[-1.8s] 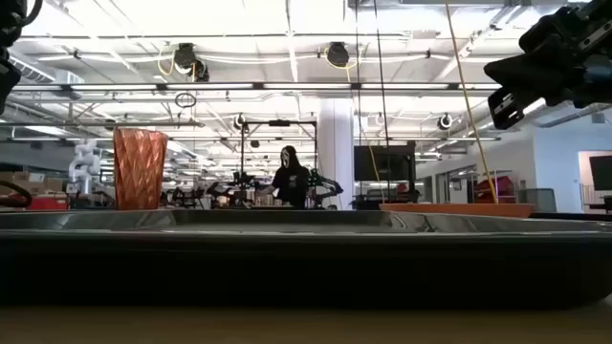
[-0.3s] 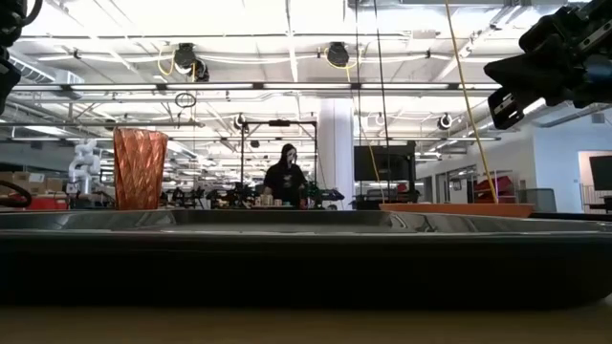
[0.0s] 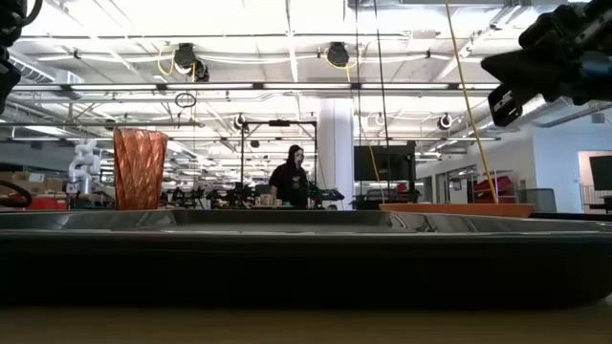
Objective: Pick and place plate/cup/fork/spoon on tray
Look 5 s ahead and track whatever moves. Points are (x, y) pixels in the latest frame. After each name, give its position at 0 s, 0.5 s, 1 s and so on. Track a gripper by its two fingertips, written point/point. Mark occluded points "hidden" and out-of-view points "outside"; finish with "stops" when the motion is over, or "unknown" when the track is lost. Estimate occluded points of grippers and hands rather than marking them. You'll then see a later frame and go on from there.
orange plate: (457, 212) (457, 212) (457, 212) (457, 212) (457, 212) (457, 212) (457, 212) (400, 176) (328, 132) (265, 172) (266, 192)
robot's right gripper: (482, 76)/(482, 76) (469, 45)/(469, 45) (492, 29)/(492, 30) (380, 32)/(381, 35) (397, 148)/(399, 149) (415, 191)/(422, 192) (434, 216)/(438, 213) (410, 176)/(410, 176) (371, 108)/(371, 108) (320, 157)/(320, 157) (317, 174)/(314, 174)

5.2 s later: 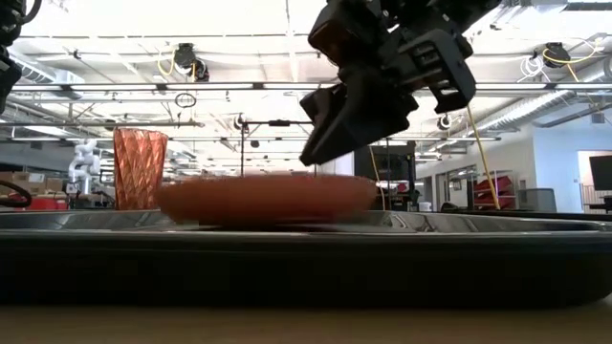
orange plate: (266, 200) (268, 207) (266, 210) stops
black tray: (298, 258) (298, 258) (298, 258) (298, 258) (298, 258) (298, 258) (298, 256) (297, 252) (298, 252) (303, 265) (306, 275)
robot's left gripper: outside outside outside outside outside outside (147, 42)/(147, 39) (148, 42)/(148, 40) (148, 42)/(148, 40) (150, 49)/(151, 47) (150, 50)/(151, 48)
robot's right gripper: (308, 160)/(299, 162) (320, 81)/(315, 88) (356, 55)/(351, 67) (362, 74)/(357, 85) (358, 67)/(354, 78) (373, 122)/(375, 132) (402, 210)/(412, 216) (395, 214)/(400, 213) (394, 211)/(394, 211) (409, 209)/(421, 220) (437, 183)/(457, 208)

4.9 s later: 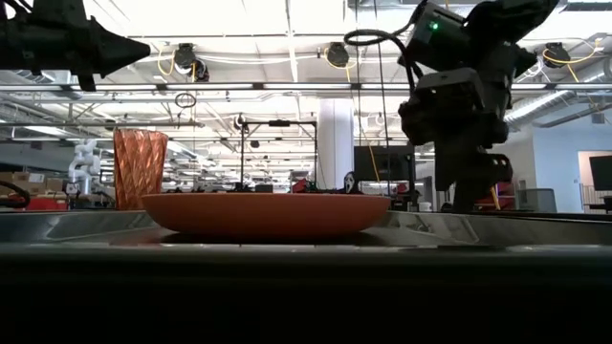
orange plate: (265, 215) (265, 215) (265, 215) (263, 215) (176, 215) (176, 216) (190, 225) (213, 222) (231, 210) (244, 208) (253, 207)
black tray: (306, 275) (306, 275) (306, 275) (305, 275) (279, 274) (278, 275) (295, 277) (306, 278) (306, 259) (306, 247) (306, 245)
robot's right gripper: (438, 190)/(457, 213) (483, 166)/(509, 201) (507, 190)/(540, 232) (516, 242)/(529, 263) (452, 246)/(453, 249) (465, 246)/(465, 248) (437, 245)/(435, 245) (405, 232)/(404, 231) (388, 221)/(388, 221) (384, 217)/(384, 217) (376, 210)/(376, 210)

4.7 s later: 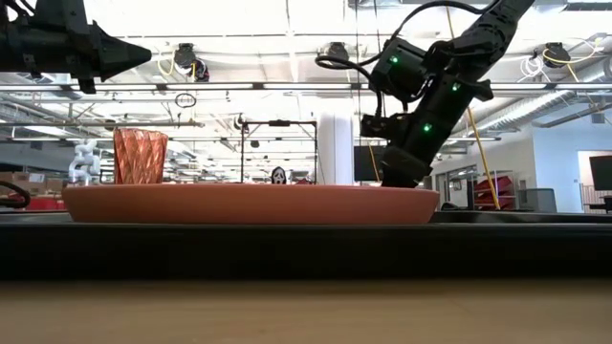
orange plate: (251, 207) (254, 207) (258, 207) (261, 207) (265, 207) (306, 213) (297, 221) (281, 221) stops
black tray: (306, 246) (306, 245) (306, 244) (306, 244) (308, 244) (310, 267) (305, 282) (297, 282) (290, 279) stops
robot's right gripper: (377, 212)/(377, 212) (370, 178)/(370, 178) (474, 145)/(475, 154) (522, 228)/(514, 226) (493, 235)/(498, 233) (471, 231)/(475, 232) (434, 214)/(440, 218) (440, 218)/(443, 219) (440, 218)/(441, 218) (431, 209)/(434, 210) (347, 153)/(344, 151)

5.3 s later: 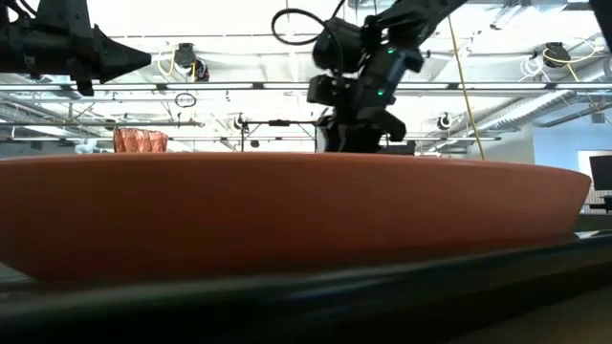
orange plate: (277, 218) (274, 215) (272, 213) (255, 212) (214, 210) (173, 207) (160, 203) (191, 201) (204, 205) stops
black tray: (287, 277) (275, 272) (268, 269) (266, 265) (261, 254) (256, 243) (272, 236) (298, 234) (305, 238) stops
robot's left gripper: (152, 60)/(152, 59) (153, 70)/(153, 69) (153, 71)/(153, 69) (153, 71)/(153, 70) (153, 77)/(154, 76) (153, 77)/(154, 76) (153, 81)/(154, 80) (153, 81)/(154, 80) (153, 81)/(154, 80) (153, 77)/(154, 75) (146, 75)/(148, 74)
robot's right gripper: (330, 184)/(322, 182) (333, 226)/(325, 223) (339, 222)/(338, 222) (305, 193)/(301, 188) (324, 227)/(318, 225) (331, 225)/(331, 225) (375, 232)/(375, 232) (405, 231)/(405, 231) (400, 230)/(400, 230) (359, 169)/(361, 167) (238, 75)/(243, 80)

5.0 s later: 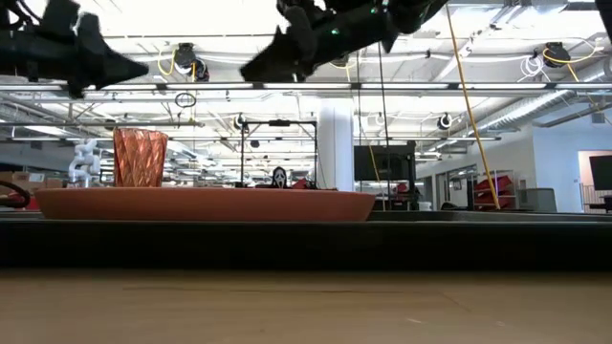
translucent orange textured cup: (140, 172) (140, 172) (140, 172) (140, 172) (140, 172) (140, 172) (170, 142) (267, 89) (319, 98) (340, 124) (341, 143)
robot's left gripper: (146, 75)/(148, 74) (138, 73)/(140, 72) (132, 89)/(134, 89) (141, 93)/(142, 92) (127, 121)/(138, 122) (146, 157)/(154, 157) (164, 145)/(165, 145) (281, 57)/(281, 56) (337, 91)/(337, 90) (340, 98)/(341, 97) (337, 133)/(337, 132)
robot's right gripper: (238, 75)/(243, 80) (238, 110)/(240, 111) (239, 100)/(241, 101) (261, 74)/(260, 76) (310, 66)/(307, 68) (349, 33)/(348, 35) (377, 22)/(377, 24) (400, 54)/(403, 55) (438, 30)/(441, 35) (440, 30)/(443, 35) (432, 40)/(436, 44)

